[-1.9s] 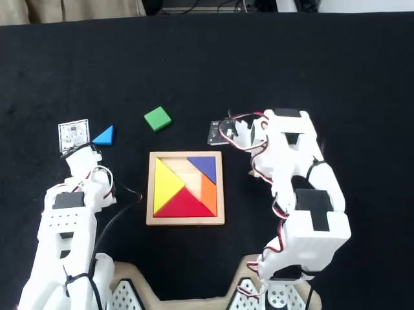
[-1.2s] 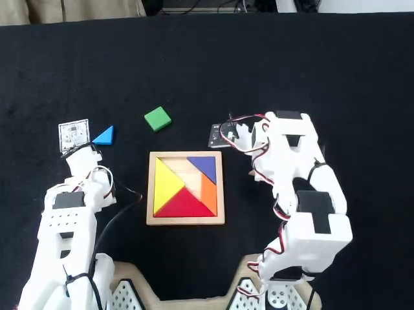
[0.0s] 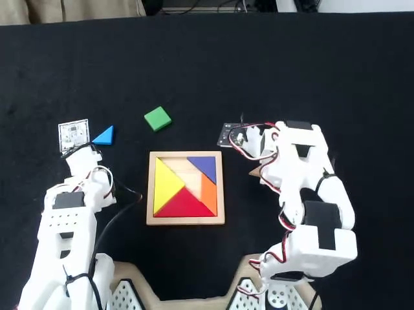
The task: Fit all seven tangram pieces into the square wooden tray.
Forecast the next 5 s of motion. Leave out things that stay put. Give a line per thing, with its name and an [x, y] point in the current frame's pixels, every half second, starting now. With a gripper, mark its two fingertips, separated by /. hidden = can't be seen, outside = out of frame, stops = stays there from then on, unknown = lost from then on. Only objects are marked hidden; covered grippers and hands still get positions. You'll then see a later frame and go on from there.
small tan triangle: [261, 171] [261, 171] [261, 171] [260, 170] [249, 174] [223, 186] [198, 196] [194, 198] [192, 203] stops
right gripper: [269, 163]/[266, 184] [267, 163]/[264, 183] [265, 163]/[262, 179] [265, 162]/[262, 177] [252, 166]/[252, 181] [222, 178]/[228, 190] [194, 189]/[205, 196] [190, 191]/[201, 197] [189, 194]/[197, 201] [193, 195]/[193, 204] [197, 196]/[188, 207]

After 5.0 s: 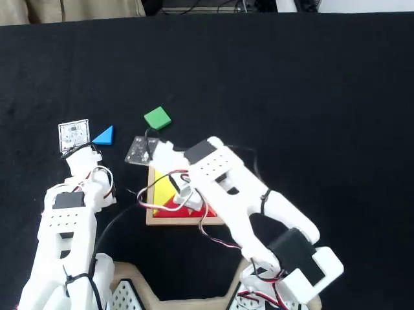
small tan triangle: [192, 205] [193, 202] [193, 199] [196, 193] [196, 189] [195, 187] [195, 187] [195, 187] [195, 187] hidden hidden
left gripper: [91, 189]/[97, 187] [91, 189]/[97, 187] [91, 189]/[97, 187] [91, 189]/[97, 187] [91, 189]/[97, 187] [91, 189]/[97, 187] [91, 189]/[97, 187] [85, 188]/[95, 184] [80, 186]/[98, 177] [78, 185]/[100, 174] [79, 185]/[101, 174]
right gripper: [197, 196]/[188, 207] [197, 193]/[189, 204] [197, 190]/[189, 202] [199, 184]/[193, 197] [199, 181]/[192, 193] [200, 176]/[190, 187] [200, 175]/[191, 187] [196, 140]/[182, 153] [178, 120]/[159, 134] [168, 114]/[148, 128] [167, 115]/[149, 128]

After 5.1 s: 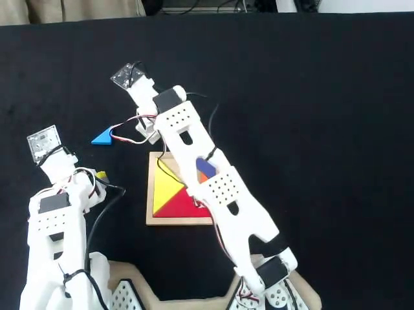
left gripper: [79, 185]/[102, 174] [79, 185]/[102, 174] [79, 185]/[102, 174] [79, 185]/[102, 174] [79, 185]/[102, 174] [85, 175]/[111, 167] [96, 131]/[126, 130] [102, 108]/[134, 108] [105, 108]/[137, 108] [110, 109]/[138, 110] [115, 110]/[138, 112]
right gripper: [167, 116]/[149, 128] [167, 116]/[150, 128] [172, 110]/[156, 122] [190, 116]/[174, 126] [204, 139]/[192, 146] [219, 147]/[210, 152] [251, 148]/[243, 151] [268, 150]/[260, 151] stops

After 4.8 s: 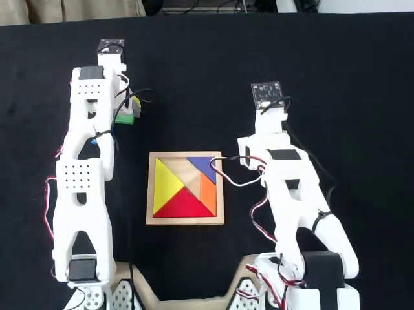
green square: [125, 114] [128, 116] [131, 119] [150, 150] [162, 162] [171, 169] [181, 177] [185, 173] stops
left gripper: [114, 110]/[137, 111] [118, 110]/[140, 114] [121, 113]/[144, 116] [141, 143]/[162, 150] [153, 154]/[174, 164] [163, 162]/[183, 172] [173, 169]/[192, 180] [169, 166]/[188, 178] [166, 161]/[183, 170] [166, 159]/[181, 166] [147, 152]/[164, 161]

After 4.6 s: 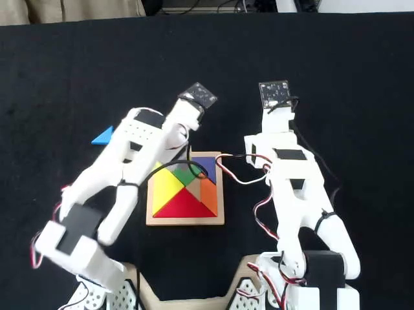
small blue triangle: [105, 137] hidden hidden hidden hidden hidden hidden [104, 137] [103, 137] hidden [158, 156]
left gripper: [166, 159]/[180, 166] [143, 150]/[160, 160] [119, 142]/[140, 154] [100, 135]/[123, 148] [100, 133]/[122, 146] [99, 132]/[122, 143] [99, 131]/[121, 142] [98, 130]/[120, 141] [99, 130]/[113, 139] [97, 133]/[108, 141] [142, 147]/[154, 154]

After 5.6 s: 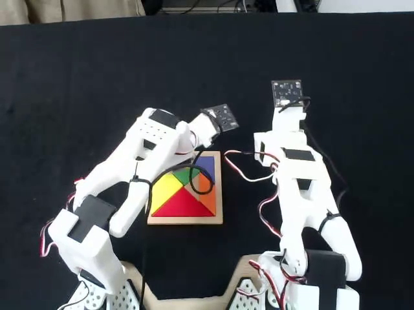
small tan triangle: [193, 187] [193, 187] [195, 189] [196, 191] [197, 193] stops
green square: [184, 171] [184, 171] [186, 173] [188, 175] [189, 177] stops
square wooden tray: [184, 187] [184, 187] [185, 189] [186, 191] [188, 193] stops
left gripper: [168, 157]/[177, 167] [167, 155]/[173, 167] [166, 157]/[172, 168] [166, 158]/[171, 169] [166, 160]/[171, 171] [166, 160]/[172, 172] [163, 154]/[171, 165] [159, 150]/[168, 158] [158, 159]/[166, 168] [153, 160]/[162, 169] [148, 161]/[158, 170]

